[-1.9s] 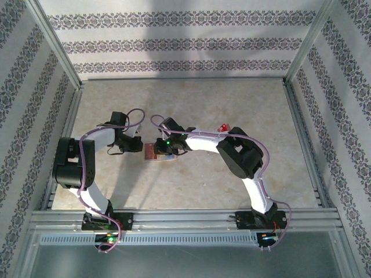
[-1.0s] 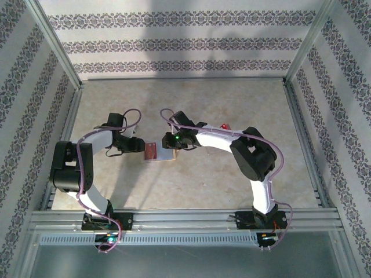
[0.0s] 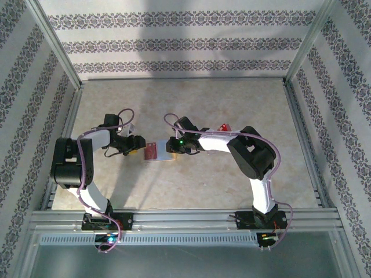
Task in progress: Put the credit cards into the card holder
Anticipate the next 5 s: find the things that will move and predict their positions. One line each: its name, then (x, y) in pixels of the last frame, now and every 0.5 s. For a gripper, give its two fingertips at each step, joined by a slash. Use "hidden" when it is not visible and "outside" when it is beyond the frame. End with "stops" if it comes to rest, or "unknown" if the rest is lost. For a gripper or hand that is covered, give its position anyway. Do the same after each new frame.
robot's left gripper: (138, 151)/(147, 147) (139, 151)/(147, 147) (148, 150)/(154, 147) (157, 146)/(162, 143) (162, 148)/(166, 145) (167, 150)/(170, 148) (168, 150)/(170, 148) (167, 150)/(170, 148) (164, 145)/(166, 144) (163, 148)/(165, 147) (163, 148)/(165, 147)
robot's right gripper: (168, 150)/(171, 150) (168, 150)/(171, 150) (168, 150)/(171, 150) (169, 150)/(172, 151) (173, 150)/(176, 150) (177, 149)/(179, 149) (173, 152)/(173, 152) (173, 154)/(173, 154) (173, 154)/(173, 154) (175, 151)/(176, 151) (186, 144)/(187, 145)

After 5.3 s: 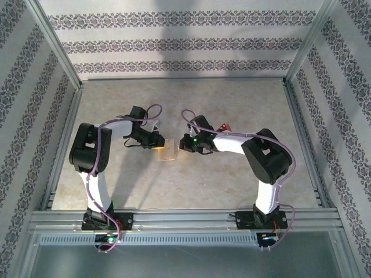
robot's left gripper: (163, 148)/(165, 147) (163, 148)/(165, 147) (163, 148)/(165, 147) (163, 148)/(165, 147) (157, 152)/(162, 151) (159, 154)/(161, 154) (160, 154)/(161, 154) (160, 154)/(161, 154) (159, 154)/(162, 153) (161, 153)/(165, 151) (165, 149)/(165, 149)
robot's right gripper: (180, 147)/(181, 147) (173, 147)/(174, 147) (170, 145)/(171, 146) (170, 147)/(170, 148) (169, 147)/(170, 148) (169, 147)/(170, 147) (168, 147)/(169, 148) (168, 151)/(169, 151) (171, 152)/(171, 152) (172, 152)/(173, 152) (177, 154)/(178, 154)

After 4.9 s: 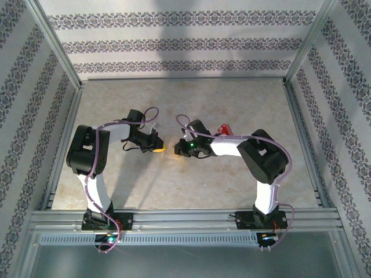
beige card holder: (172, 148) (171, 143) (173, 140) (174, 137) stops
robot's left gripper: (165, 149)/(165, 149) (164, 146)/(164, 146) (167, 142)/(167, 142) stops
robot's right gripper: (175, 152)/(176, 153) (190, 147)/(196, 150) (187, 137)/(190, 141) (183, 139)/(184, 141) (180, 137)/(181, 139) (179, 134)/(181, 136) (181, 131)/(182, 133) (181, 129)/(181, 131) (180, 133)/(180, 135) (176, 134)/(177, 136) (174, 135)/(175, 137)

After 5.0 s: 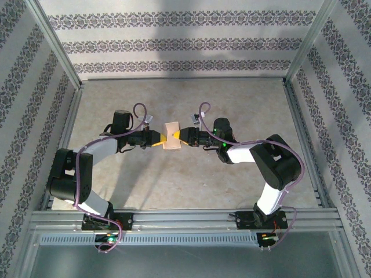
robot's left gripper: (166, 140)/(166, 140) (165, 141)/(165, 140) (166, 137)/(167, 135) (166, 135)/(167, 134) (166, 135)/(166, 135) (165, 135)/(165, 135) (165, 133)/(165, 133) (166, 134)/(166, 133) stops
robot's right gripper: (174, 135)/(175, 137) (173, 137)/(174, 138) (173, 137)/(174, 138) (174, 133)/(175, 135) (181, 132)/(181, 135) (183, 133)/(183, 136) (188, 135)/(188, 138) (180, 134)/(180, 136) (178, 134)/(178, 136) (182, 136)/(183, 138) (183, 136)/(184, 138)

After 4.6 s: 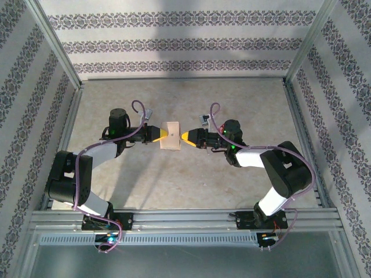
beige card holder: (170, 136) (171, 141) (172, 147) (172, 156) stops
robot's left gripper: (167, 135)/(167, 135) (168, 135)/(168, 135) (168, 139)/(168, 138) (168, 155)/(169, 155) stops
robot's right gripper: (182, 136)/(183, 139) (185, 136)/(186, 138) (186, 136)/(187, 139) (187, 152)/(189, 154) (187, 163)/(187, 163) (176, 158)/(176, 158) (175, 158)/(175, 158) (180, 157)/(181, 157) (178, 158)/(179, 158) stops

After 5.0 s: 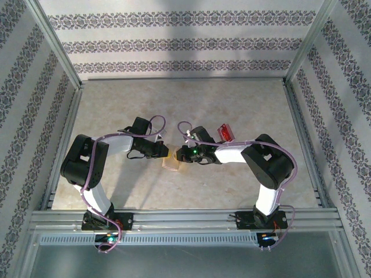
robot's left gripper: (169, 156)/(169, 156) (168, 156)/(169, 156) (169, 157)/(169, 156) (170, 156)/(171, 156) (170, 156)/(171, 156) (170, 156)/(171, 156) (175, 158)/(176, 158) (165, 156)/(173, 154) (138, 136)/(154, 138) (119, 133)/(136, 135) (117, 129)/(135, 131)
robot's right gripper: (176, 158)/(176, 158) (175, 157)/(175, 157) (175, 157)/(175, 157) (175, 157)/(175, 157) (176, 157)/(176, 157) (176, 157)/(176, 157) (182, 153)/(185, 153) (190, 149)/(203, 149) (232, 141)/(254, 143) (253, 142)/(275, 146) (250, 135)/(271, 138)

